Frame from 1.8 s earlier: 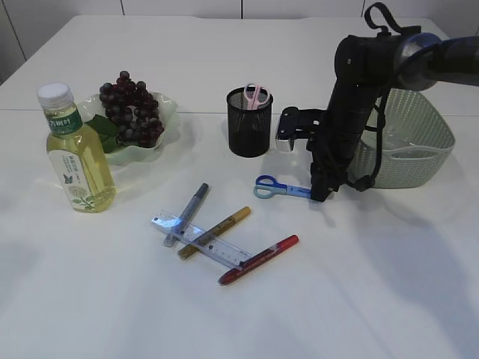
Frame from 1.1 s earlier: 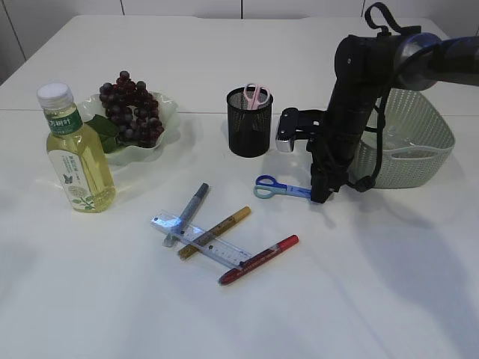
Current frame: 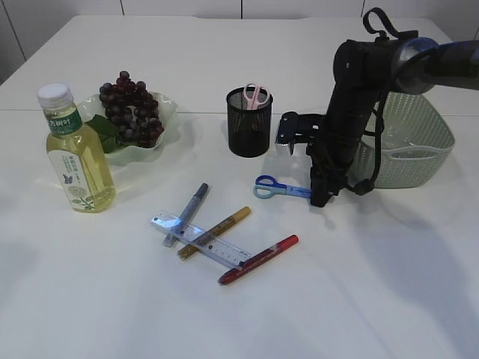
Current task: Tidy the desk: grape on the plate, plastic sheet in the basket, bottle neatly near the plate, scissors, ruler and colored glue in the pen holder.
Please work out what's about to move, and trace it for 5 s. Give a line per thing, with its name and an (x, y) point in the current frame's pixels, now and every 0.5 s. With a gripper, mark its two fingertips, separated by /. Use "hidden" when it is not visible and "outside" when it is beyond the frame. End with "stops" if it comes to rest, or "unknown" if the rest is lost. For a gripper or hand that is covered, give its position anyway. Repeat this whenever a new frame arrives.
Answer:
robot's right gripper: (319, 203)/(319, 190) (317, 203)/(317, 190) (317, 203)/(317, 190) (321, 202)/(320, 188) (321, 200)/(321, 191) (321, 203)/(321, 197) (316, 202)/(318, 197) (313, 194)/(316, 191) (310, 190)/(315, 186) (298, 184)/(306, 173) (302, 184)/(309, 172)

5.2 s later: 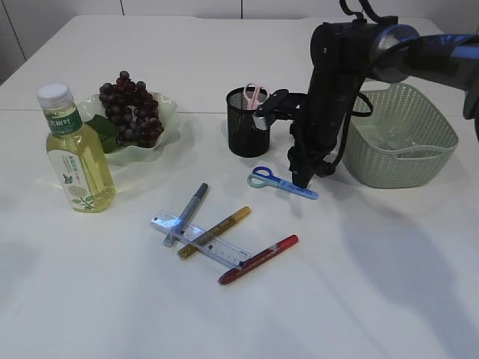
robot's left gripper: outside outside outside outside outside outside outside outside outside outside outside/(21, 146)
robot's right gripper: (301, 184)/(308, 172) (297, 186)/(303, 173) (299, 191)/(306, 179) (300, 193)/(306, 180) (300, 199)/(306, 187) (300, 199)/(306, 187) (302, 196)/(305, 190) (301, 196)/(304, 190) (304, 200)/(308, 194) (304, 197)/(308, 192) (300, 197)/(305, 192)

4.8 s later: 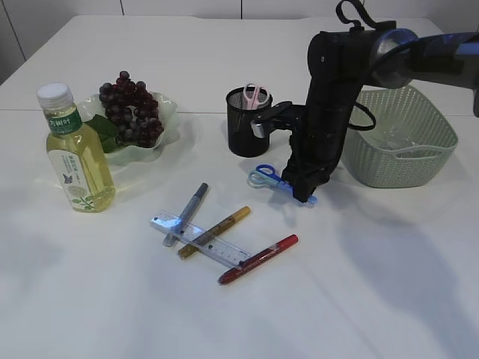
blue scissors: (280, 184) (276, 177) (273, 169) (270, 164) (266, 163) (260, 162) (254, 147) (249, 140) (244, 138) stops
robot's left gripper: outside (27, 142)/(56, 129) (78, 136)/(104, 122) (123, 137)/(144, 122) (163, 140)/(181, 124) (185, 156)/(203, 136) (198, 145)/(214, 124) (215, 139)/(229, 115) (222, 139)/(235, 115) (222, 137)/(234, 114) (241, 134)/(251, 116)
robot's right gripper: (302, 197)/(306, 192) (298, 189)/(303, 185) (293, 188)/(298, 184) (291, 178)/(297, 174) (285, 178)/(291, 174) (278, 178)/(284, 175) (273, 164)/(280, 161) (266, 155)/(272, 153) (265, 151)/(272, 149) (260, 149)/(267, 148) (260, 150)/(266, 148)

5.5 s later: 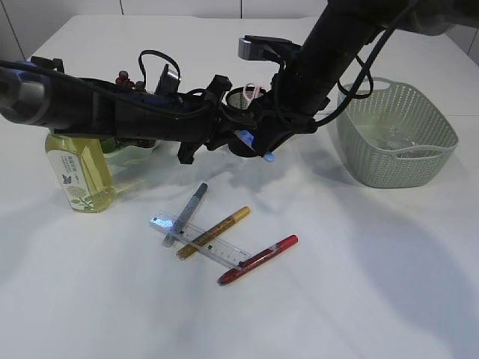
blue scissors: (242, 135) (241, 136) (241, 136) (241, 136) (242, 136) (226, 139) (204, 140) (188, 94) (207, 46) (232, 13) (247, 28)
robot's left gripper: (245, 130)/(249, 124) (245, 127)/(246, 125) (245, 127)/(246, 125) (247, 127)/(248, 125) (251, 119)/(252, 118) (239, 139)/(241, 138) (220, 133)/(221, 132) (193, 99)/(195, 100) (210, 42)/(212, 42) outside (258, 18)/(261, 18)
robot's right gripper: (259, 149)/(266, 148) (260, 148)/(265, 147) (255, 149)/(265, 146) (258, 147)/(272, 143) (267, 138)/(282, 134) (268, 125)/(284, 123) (272, 113)/(290, 112) (282, 114)/(301, 112) (294, 137)/(313, 135) (338, 161)/(360, 156) (411, 235)/(435, 227)

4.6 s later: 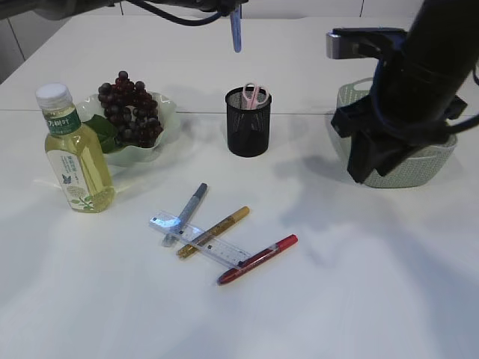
blue scissors: (235, 9) (249, 31) (257, 49) (257, 58) (251, 62) (247, 56) (242, 69) (241, 75) (241, 76) (245, 115) (246, 117)
robot's left gripper: outside (259, 22)/(261, 22) (259, 34)/(262, 34) (259, 43)/(262, 44) (258, 53)/(261, 53) (251, 45)/(254, 45) (245, 54)/(247, 54) (245, 62)/(247, 62) (245, 62)/(247, 62) (244, 62)/(249, 62) (243, 63)/(251, 64)
robot's right gripper: (346, 168)/(368, 163) (417, 240)/(441, 231) (426, 237)/(450, 227) (422, 237)/(446, 228) (418, 238)/(443, 229) (414, 238)/(439, 230) (412, 238)/(436, 231) (410, 237)/(434, 230) stops

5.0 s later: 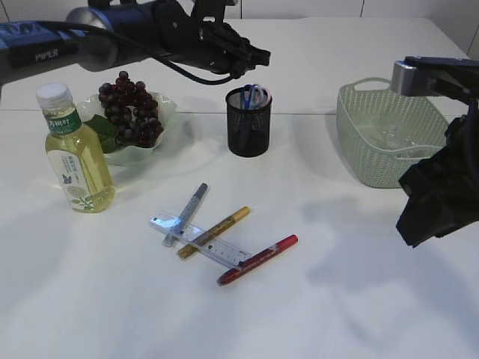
robot's left gripper: (243, 62)/(251, 63) (223, 55)/(241, 58) (193, 39)/(216, 38) outside outside outside outside outside outside stops
robot's right gripper: (406, 237)/(431, 230) (410, 239)/(434, 232) (398, 211)/(424, 205) (373, 210)/(405, 207) (333, 217)/(360, 212) (232, 202)/(259, 186) (192, 210)/(218, 191) (185, 220)/(209, 201) (176, 235)/(198, 214) (173, 234)/(194, 213) (175, 238)/(196, 217)

